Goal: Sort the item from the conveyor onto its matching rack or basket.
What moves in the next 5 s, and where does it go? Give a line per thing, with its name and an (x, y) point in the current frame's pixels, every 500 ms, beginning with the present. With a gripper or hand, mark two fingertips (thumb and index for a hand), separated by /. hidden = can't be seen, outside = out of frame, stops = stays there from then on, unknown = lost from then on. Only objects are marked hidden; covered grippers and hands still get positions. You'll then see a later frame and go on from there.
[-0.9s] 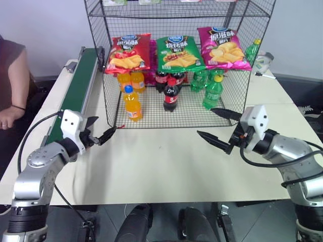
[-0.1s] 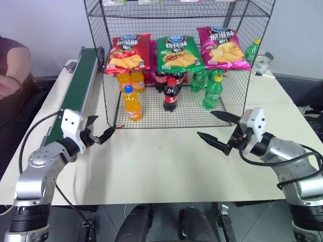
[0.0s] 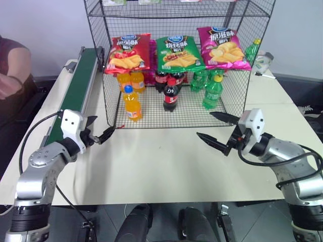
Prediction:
orange soda bottle with blue cap: (132, 104) (132, 104) (132, 104) (115, 91) (59, 51) (70, 51) (74, 56) (70, 64) (64, 75) (59, 87) (52, 101)
left gripper: (98, 116)/(116, 126) (96, 115)/(114, 124) (94, 113)/(113, 122) (91, 112)/(110, 120) (90, 114)/(110, 122) (87, 113)/(107, 121) (85, 113)/(106, 121) (75, 109)/(98, 114) (49, 108)/(80, 109) (27, 111)/(64, 108) (21, 113)/(58, 108)
right gripper: (196, 133)/(209, 112) (194, 133)/(207, 114) (191, 134)/(204, 115) (189, 130)/(202, 111) (189, 135)/(201, 115) (189, 137)/(200, 117) (188, 136)/(199, 116) (185, 130)/(197, 110) (183, 127)/(195, 107) stops
human hand: outside outside (129, 82)/(139, 93) (113, 65)/(119, 78) (54, 23)/(58, 28) (62, 30)/(70, 32) (60, 27)/(65, 37) (31, 80)/(30, 92) (8, 118)/(6, 126) stops

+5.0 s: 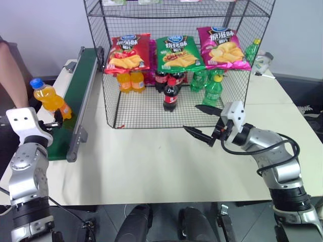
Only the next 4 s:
orange soda bottle with blue cap: (52, 101) (46, 115) (62, 92) (106, 99) (132, 102) (129, 102) stops
left gripper: (21, 113)/(58, 108) (30, 109)/(54, 105) (42, 88)/(69, 84) (93, 95)/(113, 92) (122, 98)/(138, 96) (117, 96)/(136, 94) (111, 97)/(137, 97) (102, 103)/(124, 108) (91, 108)/(110, 117)
right gripper: (183, 126)/(195, 106) (183, 127)/(195, 107) (183, 127)/(195, 106) (187, 126)/(200, 105) (190, 124)/(204, 104) (191, 125)/(205, 105) (190, 124)/(205, 104) (191, 122)/(205, 102) (192, 123)/(206, 102)

